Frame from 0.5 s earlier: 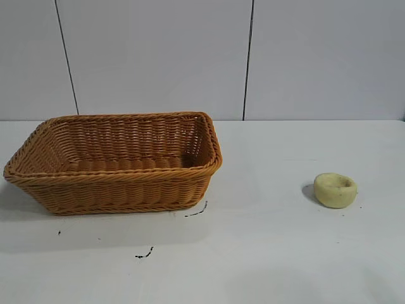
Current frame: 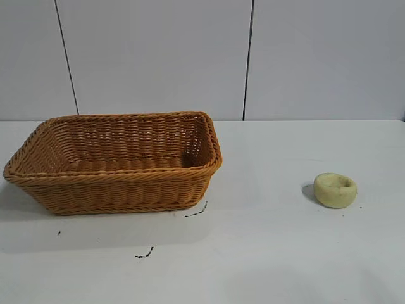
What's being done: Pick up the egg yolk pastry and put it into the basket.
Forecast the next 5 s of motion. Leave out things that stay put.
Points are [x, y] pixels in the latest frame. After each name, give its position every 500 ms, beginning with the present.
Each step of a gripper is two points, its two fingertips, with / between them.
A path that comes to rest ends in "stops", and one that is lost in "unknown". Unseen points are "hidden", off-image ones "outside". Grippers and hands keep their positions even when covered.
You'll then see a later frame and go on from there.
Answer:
pale yellow egg yolk pastry: [335, 190] [335, 190] [335, 190] [335, 190] [336, 189] [337, 188] [327, 183] [259, 153] [191, 124] [131, 100] [130, 125]
black robot gripper: outside outside outside [366, 136]/[404, 133] [353, 156]/[388, 149] [341, 177]/[371, 167] [319, 190]/[345, 176] [251, 161]/[277, 146] [183, 132]/[208, 116] [128, 106]/[153, 89] [168, 99]/[200, 86]

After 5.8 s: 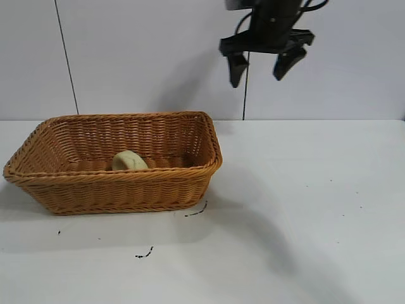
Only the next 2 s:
black robot gripper: [235, 87]/[278, 80] [296, 86]/[344, 81] [332, 85]/[384, 82] outside outside

